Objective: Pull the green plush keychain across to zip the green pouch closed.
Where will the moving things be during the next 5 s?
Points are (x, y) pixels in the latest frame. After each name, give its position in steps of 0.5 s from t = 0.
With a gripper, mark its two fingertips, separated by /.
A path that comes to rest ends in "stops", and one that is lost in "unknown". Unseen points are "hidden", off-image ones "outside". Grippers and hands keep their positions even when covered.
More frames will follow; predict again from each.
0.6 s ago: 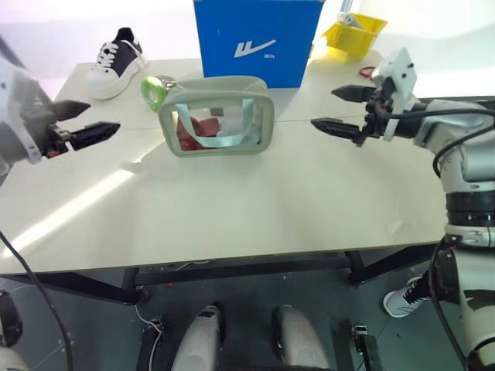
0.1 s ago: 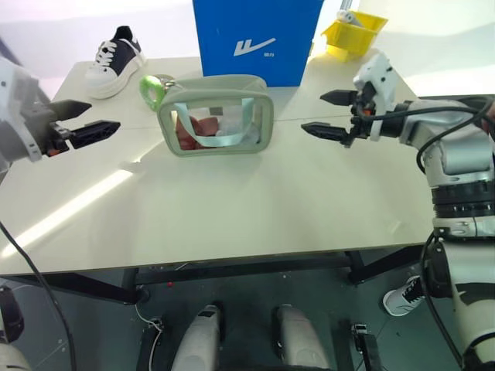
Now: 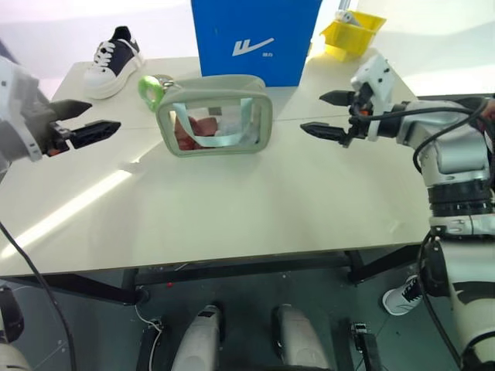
green pouch with clear window: (216, 117) (211, 118) (207, 119) (209, 137) (209, 151) stops
green plush keychain: (153, 92) (148, 92) (143, 93) (151, 100) (142, 135) (138, 136) (137, 133) (158, 120) (178, 115) (184, 117) (185, 113)
left gripper: (93, 105)/(121, 124) (124, 112)/(151, 136) (156, 119)/(180, 148) (150, 119)/(174, 149) (136, 117)/(162, 145) (102, 115)/(132, 133) (120, 122)/(133, 131) (152, 114)/(153, 118) (146, 92)/(164, 112) (143, 111)/(166, 138) (158, 140)/(168, 156)
right gripper: (319, 97)/(299, 126) (290, 101)/(278, 119) (260, 105)/(256, 112) (258, 140)/(256, 145) (267, 129)/(264, 133) (265, 128)/(262, 132) (264, 127)/(262, 132) (264, 126)/(262, 130) (265, 125)/(262, 129) (266, 124)/(264, 129) (268, 124)/(265, 133)

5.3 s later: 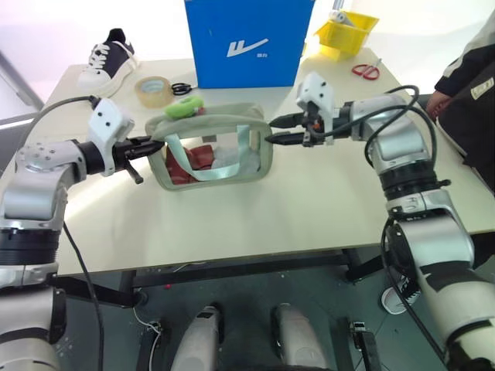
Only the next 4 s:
green plush keychain: (184, 108) (181, 114) (175, 114) (199, 102) (262, 76) (275, 132) (281, 154) (278, 158) (276, 159)
left gripper: (163, 141)/(165, 145) (159, 148)/(160, 151) (155, 149)/(157, 152) (156, 148)/(158, 151) (160, 147)/(162, 150) (162, 146)/(164, 149) (164, 145)/(165, 148) (153, 132)/(164, 147) (125, 110)/(150, 138)
right gripper: (268, 124)/(265, 139) (190, 74)/(186, 105) (178, 99)/(176, 116) (201, 100)/(200, 105) (266, 73)/(266, 78) (274, 131)/(273, 135) (278, 155)/(276, 158) (307, 127)/(297, 148) (316, 113)/(305, 144)

